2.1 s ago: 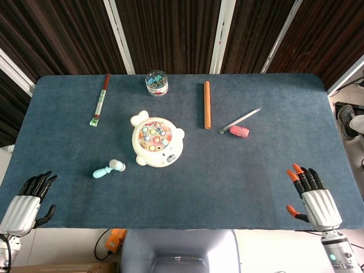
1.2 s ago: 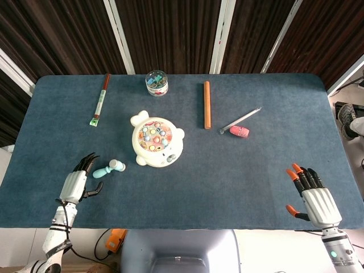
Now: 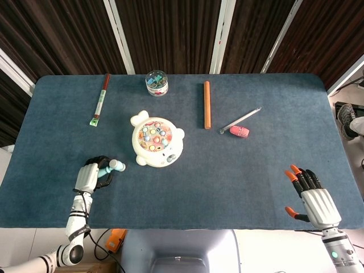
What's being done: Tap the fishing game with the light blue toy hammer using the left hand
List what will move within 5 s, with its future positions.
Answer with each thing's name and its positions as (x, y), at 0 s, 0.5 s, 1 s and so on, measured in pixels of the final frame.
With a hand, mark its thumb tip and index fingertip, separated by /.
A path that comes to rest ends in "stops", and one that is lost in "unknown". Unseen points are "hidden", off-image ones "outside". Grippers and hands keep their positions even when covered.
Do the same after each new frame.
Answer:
light blue toy hammer: (110, 168) (110, 168) (109, 168) (109, 168) (109, 166) (104, 160) (112, 156) (128, 137) (134, 136) (137, 137) (140, 138)
left robot hand: (111, 174)/(110, 160) (111, 172)/(109, 160) (110, 172)/(109, 161) (110, 172)/(109, 161) (110, 169)/(106, 159) (106, 164)/(105, 155) (113, 161)/(111, 151) (130, 144)/(126, 133) (136, 141)/(134, 131) (138, 142)/(137, 133) (142, 142)/(141, 134)

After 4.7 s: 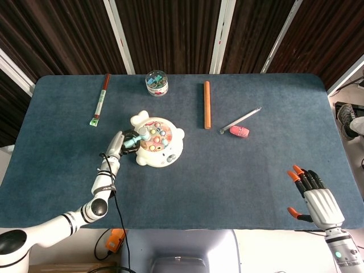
light blue toy hammer: (137, 138) (143, 137) (145, 140) (143, 144) (120, 166) (113, 173) (112, 172) (111, 172) (109, 170) stops
left robot hand: (139, 143)/(138, 135) (144, 141)/(143, 133) (146, 144)/(145, 136) (144, 147)/(143, 139) (122, 169)/(120, 161) (115, 176)/(114, 167) (113, 175)/(113, 167) (112, 176)/(110, 166) (110, 174)/(109, 165) stops

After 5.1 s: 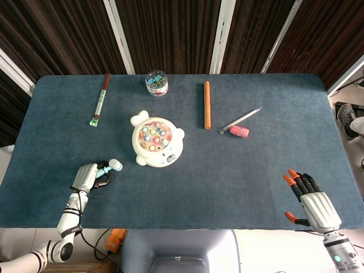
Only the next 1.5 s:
left robot hand: (109, 174)/(107, 163) (108, 175)/(105, 163) (108, 174)/(103, 154) (95, 175)/(94, 154)

